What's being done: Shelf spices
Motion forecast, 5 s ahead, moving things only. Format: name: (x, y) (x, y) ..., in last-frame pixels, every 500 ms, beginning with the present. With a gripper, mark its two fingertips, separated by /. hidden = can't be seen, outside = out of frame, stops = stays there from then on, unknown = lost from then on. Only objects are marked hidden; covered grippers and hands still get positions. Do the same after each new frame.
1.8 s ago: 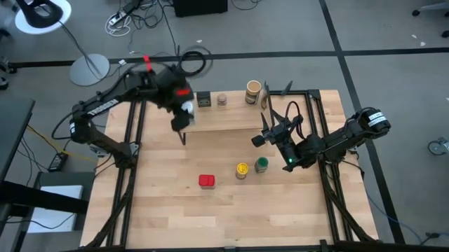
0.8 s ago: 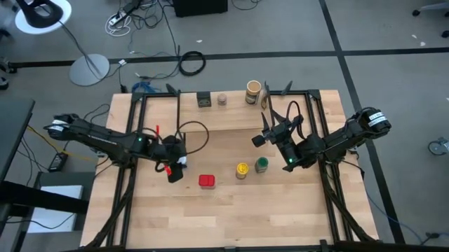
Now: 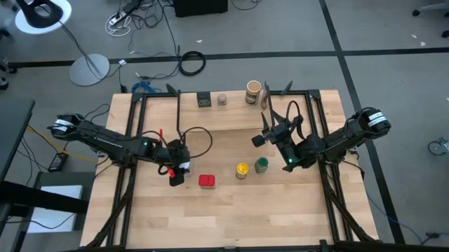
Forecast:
black spice tin: (203, 99) (203, 99) (203, 99) (203, 99) (203, 99) (206, 100) (209, 105) (214, 130) (216, 153) (215, 162) (216, 162)
robot's left gripper: (189, 162)/(190, 172) (188, 158)/(190, 170) (193, 121)/(198, 135) (193, 94)/(199, 110) (198, 89)/(204, 103) (203, 95)/(206, 104) (209, 101)/(210, 107) (214, 130)/(214, 136) (217, 153)/(217, 158) (215, 161)/(216, 166) (217, 163)/(217, 168)

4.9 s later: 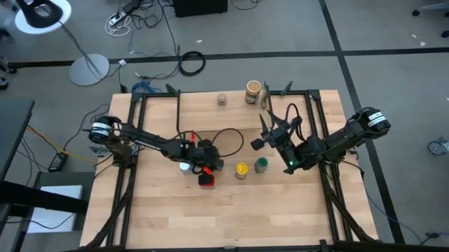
small clear spice bottle: (222, 99) (222, 99) (222, 99) (222, 99) (222, 99) (222, 99) (222, 99) hidden hidden hidden (218, 155)
robot's left gripper: (217, 163)/(217, 168) (219, 156)/(220, 165) (227, 148)/(227, 159) (223, 107)/(225, 117) (221, 92)/(226, 102) (222, 91)/(229, 105) (224, 94)/(230, 106) (223, 88)/(230, 99) (223, 95)/(232, 104) (228, 99)/(236, 109) (232, 88)/(239, 99)

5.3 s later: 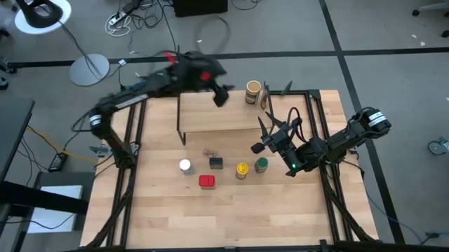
robot's left gripper: (226, 72)/(233, 85) (183, 94)/(189, 110) (204, 136)/(203, 150) (207, 148)/(205, 160) (207, 148)/(205, 159) (214, 138)/(213, 151) (169, 97)/(175, 111) (175, 111)/(182, 122) (183, 122)/(188, 135) (184, 123)/(188, 135) (185, 127)/(189, 139)
robot's right gripper: (259, 117)/(265, 112) (259, 117)/(265, 113) (259, 117)/(266, 112) (259, 117)/(266, 112) (259, 117)/(265, 113) (258, 118)/(265, 113) (255, 118)/(262, 113) (263, 106)/(270, 104) (239, 130)/(243, 124) (237, 122)/(241, 116) (263, 108)/(269, 105)

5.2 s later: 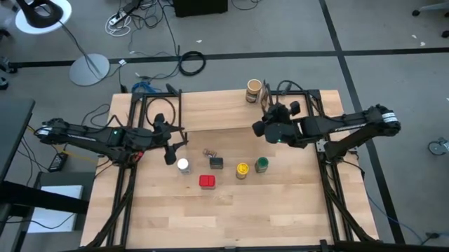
robot's left gripper: (185, 129)/(189, 141) (185, 130)/(189, 143) (185, 130)/(189, 143) (185, 130)/(189, 143) (185, 131)/(188, 143) (185, 131)/(188, 143) (185, 131)/(188, 143) (186, 130)/(190, 142) (187, 129)/(191, 141) (190, 122)/(194, 134) (205, 106)/(206, 111)
robot's right gripper: (262, 107)/(268, 104) (264, 102)/(272, 99) (262, 101)/(265, 100) (260, 108)/(260, 108) (260, 125)/(260, 125) (287, 110)/(287, 110) (290, 108)/(290, 108) (283, 107)/(283, 107) (337, 82)/(337, 82) (303, 109)/(303, 109) (285, 112)/(288, 109)

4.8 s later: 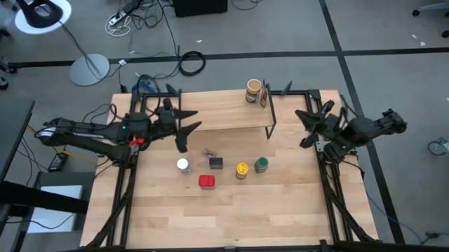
brown spice packet: (265, 96) (265, 96) (265, 96) (265, 95) (266, 95) (268, 106) (271, 136) (277, 143) (271, 148) (269, 148) (267, 148)
robot's left gripper: (198, 112)/(202, 122) (194, 91)/(194, 92) (184, 90)/(184, 90) (185, 91)/(185, 91) (185, 92)/(185, 93) (186, 94)/(186, 94) (186, 96)/(186, 96) stops
robot's right gripper: (295, 112)/(295, 111) (275, 106)/(282, 100) (265, 100)/(272, 95) (263, 97)/(269, 93) (266, 94)/(267, 93) (278, 95)/(278, 95) (282, 134)/(282, 134) (283, 146)/(283, 146) (277, 150)/(277, 150) (274, 149)/(274, 149) (273, 150)/(273, 150)

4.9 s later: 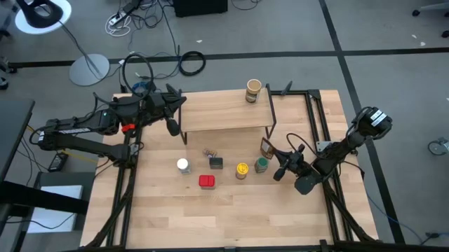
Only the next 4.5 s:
robot's left gripper: (186, 98)/(186, 98) (186, 98)/(186, 98) (186, 98)/(186, 98) (189, 100)/(189, 101) (195, 103)/(195, 103) stops
robot's right gripper: (273, 150)/(273, 150) (271, 151)/(272, 150) (270, 152)/(273, 148) (267, 139)/(273, 134) (262, 112)/(275, 106) (257, 107)/(271, 99) (255, 94)/(265, 83) (263, 81)/(275, 73) (267, 70)/(278, 60) (250, 65)/(257, 53)

